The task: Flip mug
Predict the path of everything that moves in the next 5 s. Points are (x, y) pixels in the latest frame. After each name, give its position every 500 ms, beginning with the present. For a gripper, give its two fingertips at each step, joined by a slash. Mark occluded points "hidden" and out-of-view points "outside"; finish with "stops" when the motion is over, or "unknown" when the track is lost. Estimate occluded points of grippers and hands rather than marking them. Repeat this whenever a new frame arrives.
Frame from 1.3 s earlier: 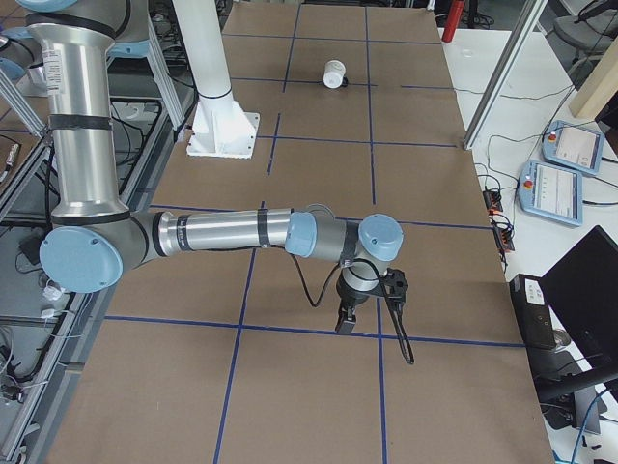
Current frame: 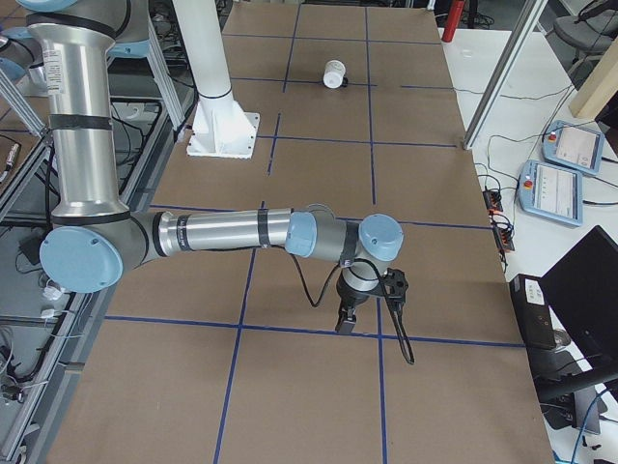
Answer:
white mug: (335, 74) (335, 74) (335, 74) (335, 74) (335, 74) (335, 74) (334, 74) (337, 74) (347, 76) (347, 92) (346, 108)
left gripper: outside (351, 19)/(351, 17) (345, 26)/(345, 25) (338, 34)/(338, 33) (335, 44)/(334, 44) (340, 58)/(339, 61) (333, 62)/(333, 65) (336, 66)/(336, 68) (347, 70)/(346, 71) (351, 90)/(349, 89) (353, 110)/(351, 108)

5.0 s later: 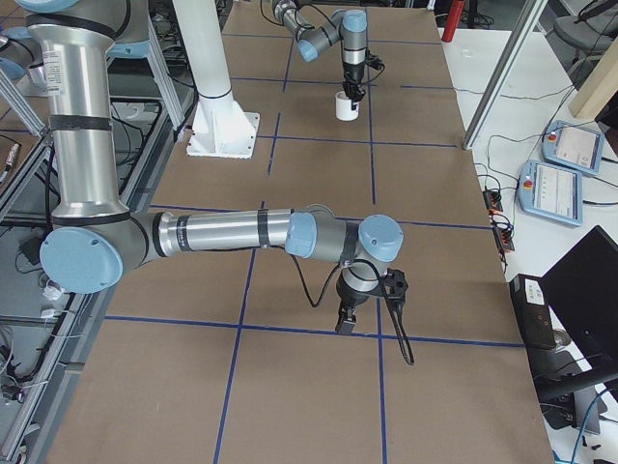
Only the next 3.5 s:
white mug: (347, 106) (329, 126) stops
left gripper: (354, 108)/(352, 106) (336, 131)/(335, 129) (342, 101)/(341, 98) (350, 66)/(350, 63) (358, 32)/(358, 28) outside outside outside

